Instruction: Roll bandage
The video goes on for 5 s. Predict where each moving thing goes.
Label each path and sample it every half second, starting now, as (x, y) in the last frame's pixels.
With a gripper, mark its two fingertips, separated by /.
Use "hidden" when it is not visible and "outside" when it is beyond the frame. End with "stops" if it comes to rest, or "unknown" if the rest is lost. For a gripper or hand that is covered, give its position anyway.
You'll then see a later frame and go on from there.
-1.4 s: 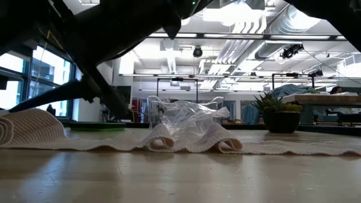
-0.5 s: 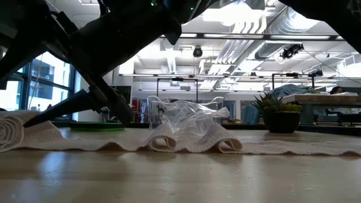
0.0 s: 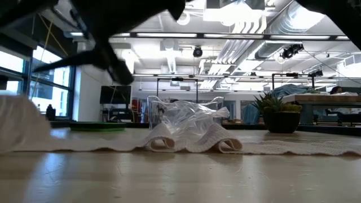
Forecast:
beige elastic bandage: (133, 138) (129, 130) (126, 122) (118, 117) (131, 126) (138, 136) (138, 138) (138, 138) (138, 138) (138, 138) (148, 141)
robot's left gripper: outside outside (38, 36)/(38, 36) (54, 22)/(54, 22) (96, 52)/(96, 52) (63, 86)/(63, 86) (42, 92)/(42, 92) (18, 78)/(28, 63) (51, 66)/(57, 44) (125, 76)/(134, 60) (138, 97)/(151, 81)
robot's right gripper: outside/(31, 73) (93, 60)/(119, 82) (167, 81)/(186, 94) (252, 99)/(255, 102) (275, 51)/(282, 61) (285, 60)/(291, 69) (271, 50)/(278, 61) (276, 48)/(281, 60) (229, 91)/(232, 93) (264, 134)/(264, 134) (309, 166)/(309, 166)

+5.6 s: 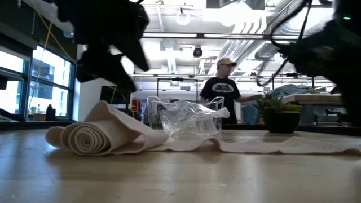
beige elastic bandage: (172, 140) (172, 140) (172, 140) (172, 140) (172, 140) (172, 140) (172, 140) (172, 140) (176, 140) (180, 141) (191, 141)
robot's left gripper: (135, 92)/(146, 74) (108, 99)/(110, 85) (133, 86)/(143, 68) (161, 133)/(175, 122) (143, 140)/(155, 139) (129, 127)/(139, 126) (124, 108)/(135, 99) (106, 102)/(112, 98) (106, 140)/(106, 140) (93, 144)/(93, 144) (115, 148)/(115, 148)
robot's right gripper: (360, 128)/(360, 128) (223, 98)/(223, 98) (200, 115)/(200, 115) (208, 133)/(208, 133) (218, 151)/(218, 151) (221, 153)/(221, 153) (221, 153)/(221, 153) (219, 152)/(219, 152) (222, 154)/(222, 154) stops

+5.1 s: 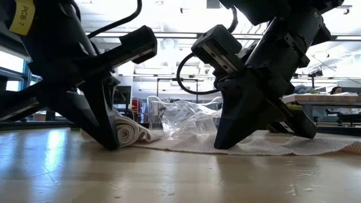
clear plastic wrapper: (190, 118) (190, 118) (179, 119) (165, 118) (156, 117) stops
robot's left gripper: (117, 151)/(117, 151) (97, 143)/(97, 143) (112, 120)/(112, 120) (113, 137)/(113, 137) (114, 143)/(114, 143) (110, 137)/(110, 137) (97, 127)/(97, 127) (101, 124)/(101, 124) (105, 122)/(105, 122) (75, 75)/(75, 75) (115, 65)/(115, 65)
robot's right gripper: (224, 155)/(224, 155) (221, 131)/(221, 131) (171, 109)/(171, 109) (151, 130)/(151, 130) (140, 140)/(140, 140) (138, 138)/(138, 138) (137, 124)/(137, 124) (138, 122)/(138, 122) (158, 115)/(158, 115) (193, 94)/(193, 94) (287, 100)/(287, 100)

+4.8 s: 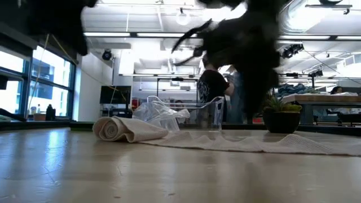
beige elastic bandage: (200, 140) (200, 140) (200, 140) (200, 140) (192, 141) (174, 143) (161, 144) stops
robot's left gripper: (86, 57)/(86, 57) (158, 93)/(158, 93) (143, 113)/(143, 113) (143, 117)/(143, 117) (117, 139)/(117, 139) (55, 156)/(55, 156) outside (32, 120)/(32, 120) outside outside outside
robot's right gripper: (245, 118)/(245, 118) (339, 102)/(339, 102) (344, 134)/(344, 134) (358, 123)/(358, 123) (338, 146)/(338, 146) (289, 140)/(289, 140) (264, 132)/(264, 132) (250, 113)/(250, 113) (176, 72)/(178, 74) (47, 48)/(72, 78) outside/(29, 112)

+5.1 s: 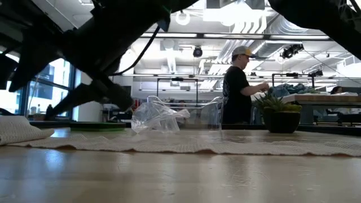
robot's right gripper: (14, 90)/(45, 116) (26, 99)/(58, 123) (31, 102)/(62, 125) (20, 95)/(52, 120) (23, 97)/(56, 122) (21, 101)/(57, 126) (4, 102)/(37, 130) outside/(10, 124) outside/(12, 124) outside/(22, 129) outside/(22, 111)

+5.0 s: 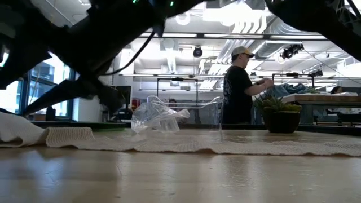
robot's left gripper: outside outside outside (9, 18)/(9, 18) (28, 50)/(38, 39) outside/(11, 95) outside/(6, 97) outside/(5, 96) outside/(6, 95) outside/(16, 91) outside/(3, 108)
robot's right gripper: outside/(22, 111) (111, 86)/(133, 95) (202, 89)/(214, 87) (305, 76)/(319, 81) (351, 115)/outside outside outside outside outside outside outside

